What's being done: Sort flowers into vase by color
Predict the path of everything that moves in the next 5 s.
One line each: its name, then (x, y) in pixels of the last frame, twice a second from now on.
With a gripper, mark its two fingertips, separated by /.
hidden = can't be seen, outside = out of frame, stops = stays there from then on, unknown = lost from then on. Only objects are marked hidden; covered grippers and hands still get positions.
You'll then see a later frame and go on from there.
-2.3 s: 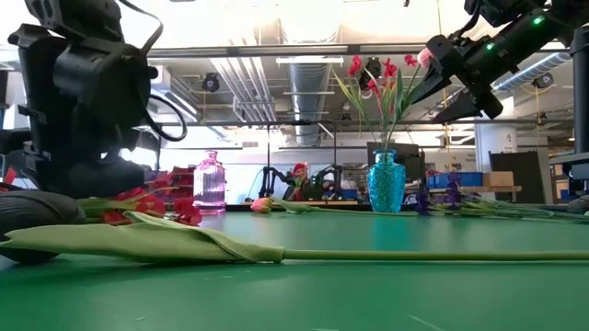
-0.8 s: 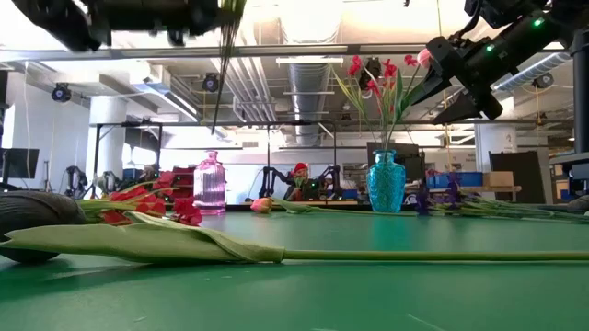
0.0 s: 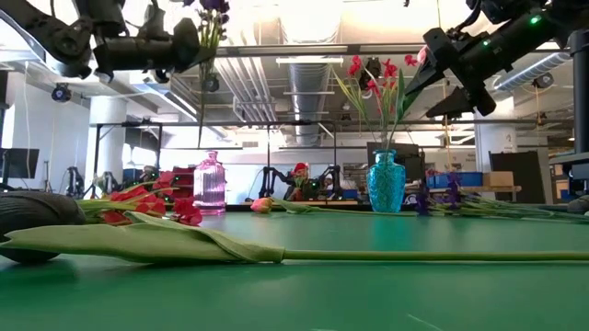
purple iris bunch: (209, 50) (218, 59) (217, 64) (221, 83) (224, 102) (225, 107) stops
pink tulip: (403, 109) (403, 109) (403, 109) (403, 109) (403, 109) (404, 108) (391, 103) (402, 104) stops
robot's left gripper: (213, 52)/(213, 52) (223, 56)/(223, 56) (222, 64)/(222, 64) (225, 70)/(226, 67) (226, 87)/(230, 82) (204, 110)/(211, 103) (179, 122)/(187, 113) (178, 101)/(183, 88) (173, 98)/(179, 82) (189, 92)/(192, 73) (195, 101)/(200, 83)
robot's right gripper: (405, 94)/(425, 114) (405, 94)/(425, 114) (405, 95)/(426, 114) (406, 95)/(426, 114) (405, 95)/(425, 114) (402, 87)/(420, 111) (403, 96)/(421, 132) (494, 101)/(530, 120) outside outside outside

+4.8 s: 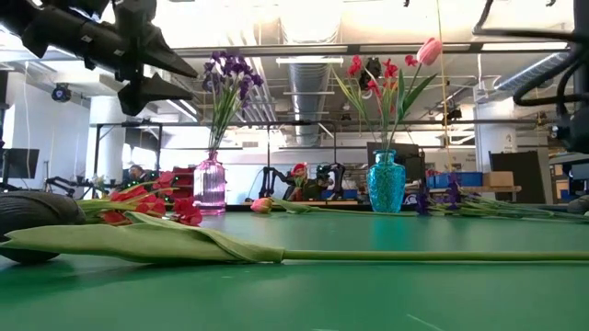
dark tulip: (583, 207) (583, 207) (539, 142) (495, 78) (451, 13) (350, 22) (293, 33) (292, 39) (290, 39) (284, 36) (240, 33)
robot's left gripper: (193, 96)/(197, 77) (199, 106)/(204, 88) (202, 106)/(207, 88) (212, 89)/(215, 70) (233, 36)/(228, 10) (281, 24)/outside (301, 19)/outside (306, 4)/outside outside outside (248, 8)/(248, 8)
robot's right gripper: outside outside outside outside (467, 21)/(467, 22) (309, 12)/(309, 12) (292, 32)/(292, 32) (294, 17)/(294, 17) (291, 20)/(291, 20) outside/(298, 13) outside/(313, 18)

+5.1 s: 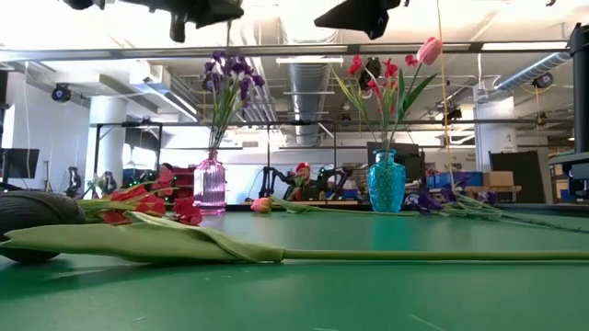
dark tulip: (229, 32) (225, 51) (221, 70) (218, 83) (215, 91) (213, 96) (213, 97) (213, 99) (212, 104) stops
robot's left gripper: (240, 15)/(240, 14) (223, 42)/(223, 42) (225, 54)/(225, 54) (226, 63)/(226, 63) (222, 71)/(224, 69) (214, 81)/(223, 75) (219, 71)/(221, 70) (219, 74)/(219, 74) (214, 85)/(214, 85) (212, 92)/(212, 92) (211, 91)/(211, 91)
robot's right gripper: outside/(315, 24) (311, 11)/(317, 35) (311, 14)/(317, 38) (312, 16)/(317, 40) (312, 18)/(318, 41) stops

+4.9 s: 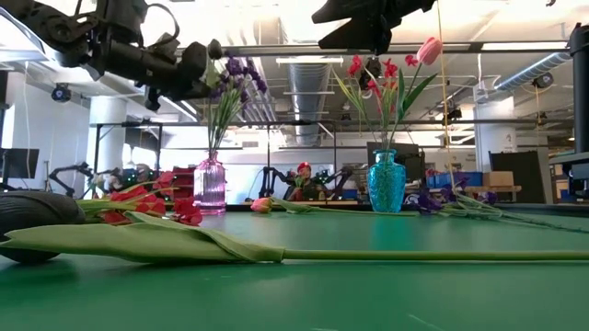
dark tulip: (211, 109) (209, 105) (205, 83) (204, 82) (207, 100) (208, 109) (207, 114) (206, 118) stops
robot's left gripper: (212, 93)/(212, 93) (210, 91)/(210, 91) (207, 66)/(207, 66) (203, 67)/(203, 67) (207, 81)/(207, 81) (215, 102)/(215, 102) (209, 110)/(212, 109) (199, 113)/(211, 108) (191, 121)/(203, 111) (196, 118)/(206, 104) (203, 106)/(211, 89)
robot's right gripper: (314, 22)/(319, 46) (313, 21)/(319, 45) (313, 21)/(319, 45) (313, 21)/(319, 45) (313, 23)/(320, 46) (313, 23)/(320, 47) (313, 24)/(320, 47) (314, 26)/(321, 49) (339, 80)/(350, 96) (435, 147)/(454, 151) (482, 187)/(508, 183)

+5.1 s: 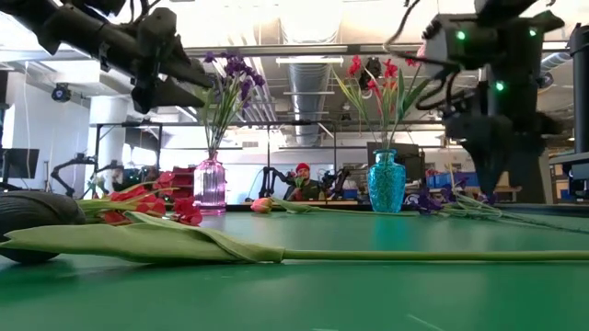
purple iris bunch: (483, 209) (483, 209) (483, 209) (456, 182) (426, 117) (389, 39) (340, 12) (316, 18) (301, 25) (270, 39) (239, 52)
robot's left gripper: (205, 103)/(212, 85) (219, 92)/(226, 73) (222, 89)/(230, 71) (222, 90)/(230, 72) (222, 90)/(230, 71) (234, 69)/(238, 46) (279, 23)/outside (320, 12)/outside (323, 4)/outside (317, 9)/(317, 9) (251, 67)/(251, 67)
robot's right gripper: (492, 195)/(518, 189) (489, 219)/(518, 216) (498, 226)/(514, 225) (520, 220)/(520, 220) (535, 140)/(535, 140) (387, 1)/(387, 1) outside (308, 14)/(308, 15) (306, 12)/(307, 13) (309, 7)/(311, 23) (318, 23)/(324, 41)

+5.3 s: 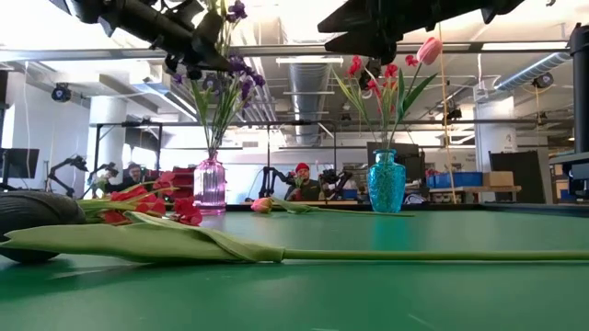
purple iris bunch: (221, 60) (220, 65) (218, 70) (217, 74) (216, 79) (214, 83) (213, 86) (212, 88) (211, 86) stops
robot's left gripper: (230, 68)/(230, 68) (227, 80)/(227, 80) (226, 88)/(226, 88) (225, 95)/(225, 95) (223, 102)/(223, 102) (221, 110)/(221, 110) (219, 116)/(219, 116) (218, 118)/(218, 118) (218, 117)/(220, 117) (220, 113)/(225, 111) (221, 114)/(222, 113)

